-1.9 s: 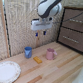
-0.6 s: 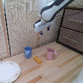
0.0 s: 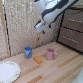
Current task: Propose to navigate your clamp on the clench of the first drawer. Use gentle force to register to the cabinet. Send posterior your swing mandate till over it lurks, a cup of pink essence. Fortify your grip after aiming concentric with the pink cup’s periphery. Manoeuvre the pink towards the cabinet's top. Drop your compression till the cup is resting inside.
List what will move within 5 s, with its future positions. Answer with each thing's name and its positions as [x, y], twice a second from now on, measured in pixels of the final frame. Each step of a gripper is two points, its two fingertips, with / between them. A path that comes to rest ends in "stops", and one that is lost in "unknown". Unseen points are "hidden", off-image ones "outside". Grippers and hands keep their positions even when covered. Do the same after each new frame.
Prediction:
gripper: [49, 28]/[44, 33] [51, 25]/[46, 31] [53, 23]/[48, 29] [55, 22]/[51, 29] [60, 19]/[57, 27] [69, 16]/[65, 24] [71, 15]/[68, 23] [73, 16]/[70, 24] [76, 18]/[73, 25] [77, 19]/[74, 26] [75, 20]/[73, 25]

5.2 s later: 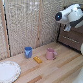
brown fabric drawer: [74, 20] [73, 20] [72, 22] [70, 24] stops
gripper: [74, 20]/[73, 24] [74, 21]/[73, 22] [70, 22]/[70, 23] [66, 24]/[66, 26] [66, 25]/[66, 26] [66, 20]/[64, 26] [65, 22]/[61, 30] [64, 28]/[60, 34] [62, 32]/[57, 38] [60, 36]/[54, 40] [60, 39]/[54, 43]

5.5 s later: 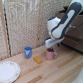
pink cup: [51, 54] [51, 54] [51, 54] [52, 55] [50, 56] [46, 55] [44, 46] [45, 36] [45, 26] [46, 17] [51, 7]
gripper: [59, 45]/[53, 48] [58, 52]/[52, 54] [58, 52]/[53, 54] [56, 53]/[54, 53] [54, 55]/[54, 55] [49, 54]/[48, 54] [47, 45]/[47, 45] [49, 35]/[48, 35] [49, 26]/[49, 26] [51, 18]/[50, 18] [55, 7]/[54, 7]

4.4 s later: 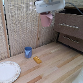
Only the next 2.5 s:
pink cup: [46, 19] [50, 9] [57, 2] [64, 0] [69, 2] [72, 5]
gripper: [51, 19]/[50, 19] [53, 10]/[53, 10] outside outside outside [78, 8]/[77, 8]

